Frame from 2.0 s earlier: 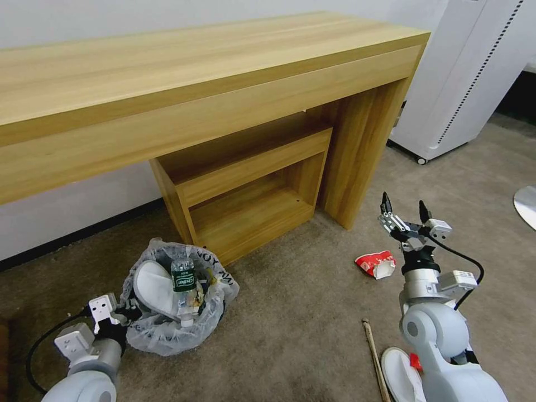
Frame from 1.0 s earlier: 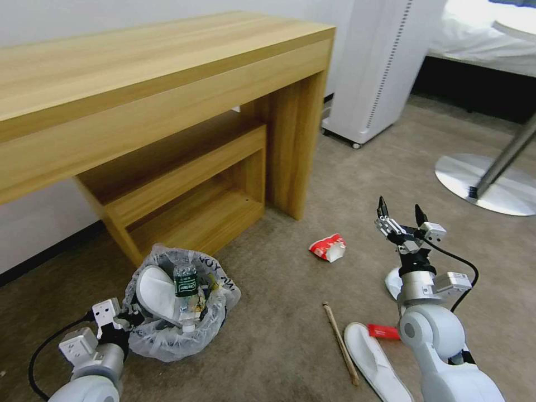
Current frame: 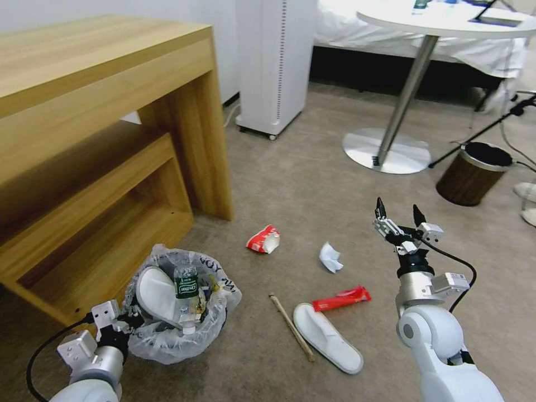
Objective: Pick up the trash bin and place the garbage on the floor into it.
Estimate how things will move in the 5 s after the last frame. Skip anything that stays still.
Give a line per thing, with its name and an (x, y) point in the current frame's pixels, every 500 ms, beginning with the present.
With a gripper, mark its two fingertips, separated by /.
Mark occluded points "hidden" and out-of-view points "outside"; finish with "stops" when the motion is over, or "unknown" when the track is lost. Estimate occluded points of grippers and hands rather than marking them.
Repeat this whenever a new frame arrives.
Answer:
trash bin with plastic liner: (182, 304) (188, 311) (191, 314) (190, 311) (188, 309) (186, 309) stops
white slipper: (327, 338) (316, 334) (314, 333) (314, 333) (314, 333) (314, 333) (314, 333) (313, 331) (312, 329) (278, 280) (244, 232)
wooden stick: (292, 327) (280, 325) stops
red wrapper: (342, 299) (327, 294) (325, 293) (325, 293) (325, 293) (325, 293) (325, 293) (325, 292) (325, 291) (313, 291) (301, 291)
robot's right gripper: (417, 207)/(381, 199) (414, 209)/(379, 201) (386, 239)/(355, 231) (342, 281)/(314, 280) (315, 306)/(290, 318) (325, 316)/(301, 331) (322, 319)/(302, 331) (310, 318)/(305, 322) (304, 316)/(304, 316) (277, 272)/(277, 272) (244, 222)/(243, 222)

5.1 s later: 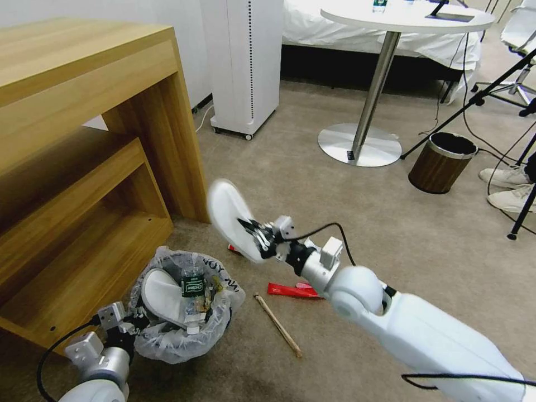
white slipper: (237, 222) (166, 220) (140, 269) (148, 287) (166, 294) (177, 294) (178, 297) (177, 300) (173, 301) (168, 301) (168, 302)
robot's right gripper: (228, 213)/(228, 213) (163, 229)/(163, 229) (145, 274)/(145, 274) (151, 288)/(151, 288) (172, 297)/(172, 297) (186, 293)/(186, 294) (190, 277)/(182, 297) (184, 260)/(167, 301) (193, 236)/(170, 274) (248, 215)/(219, 229) (284, 250)/(255, 256)

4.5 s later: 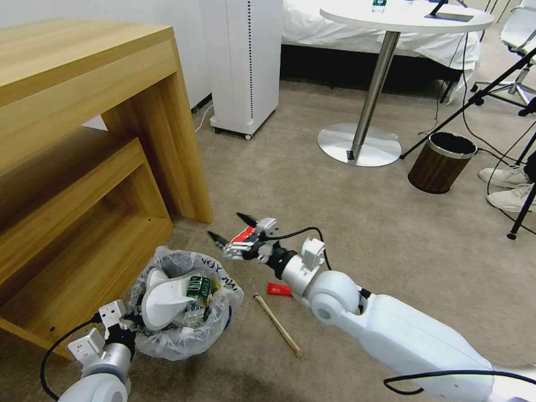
wooden stick: (279, 325) (279, 325) (279, 325) (279, 325) (279, 325) (279, 325) (279, 325) (279, 325) (279, 325) (279, 325) (268, 289)
robot's right gripper: (248, 215)/(219, 229) (284, 250)/(255, 256) (304, 277)/(275, 283) (305, 312)/(277, 319) (312, 312)/(286, 324) (307, 315)/(285, 327) (299, 320)/(279, 332) (291, 324)/(275, 334) (286, 329)/(278, 335) (284, 332)/(284, 332) (275, 303)/(275, 303)

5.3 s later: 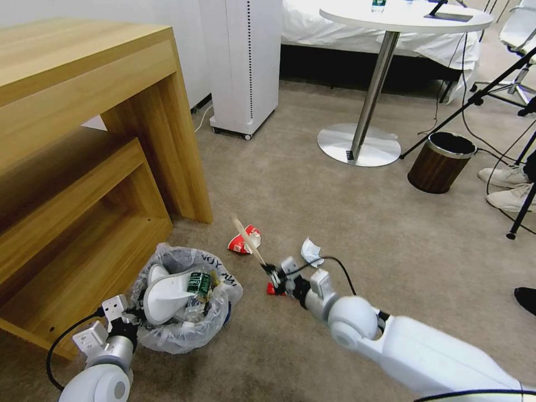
white slipper: (170, 296) (172, 296) (174, 294) (174, 293) (175, 294) (175, 296) (174, 297) (171, 299) (165, 302) (166, 304) (167, 309)
wooden stick: (256, 252) (198, 221) (182, 243) (183, 253) (189, 265) (193, 273) (183, 273) (174, 275) (169, 276) (172, 276) (176, 282)
robot's right gripper: (260, 262)/(260, 262) (209, 240)/(209, 240) (195, 255)/(195, 255) (193, 261)/(192, 261) (203, 278)/(203, 278) (212, 270)/(203, 286) (201, 253)/(182, 287) (203, 218)/(176, 252) (286, 165)/(254, 176) (379, 186)/(345, 186) (406, 221)/(371, 217)

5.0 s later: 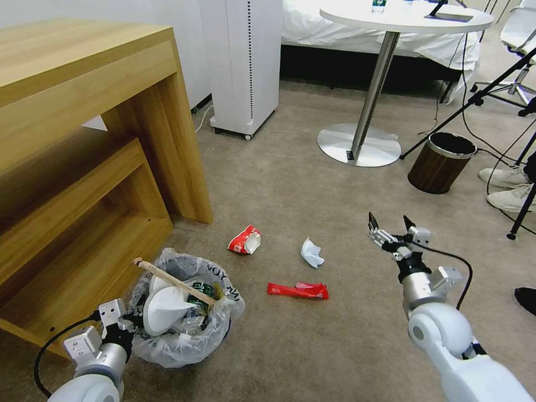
red wrapper: (298, 291) (298, 291) (298, 291) (298, 296) (299, 307) (300, 317) (301, 322) stops
robot's right gripper: (406, 221)/(371, 217) (397, 235)/(362, 233) (394, 236)/(359, 234) (394, 234)/(360, 232) (392, 235)/(358, 234) (390, 233)/(356, 232) (363, 248)/(333, 249) (312, 293)/(290, 308) (336, 314)/(317, 335) (334, 312)/(318, 330) (327, 309)/(311, 326)

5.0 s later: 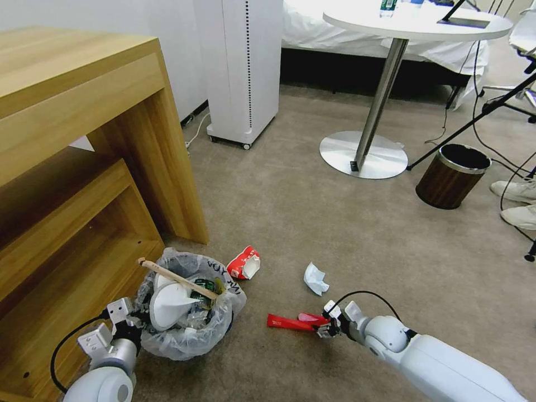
red wrapper: (301, 322) (300, 323) (298, 322) (280, 312) (240, 291) (199, 270) (179, 264) (171, 267) (175, 272) (176, 272) (179, 271)
robot's right gripper: (327, 309)/(311, 326) (319, 317)/(310, 328) (311, 323)/(310, 323) (303, 312)/(303, 312) (255, 246)/(255, 246) (209, 257)/(209, 257) (207, 265)/(207, 265) (197, 263)/(197, 263) (196, 274)/(196, 274) (201, 265)/(192, 278) (207, 259)/(187, 290)

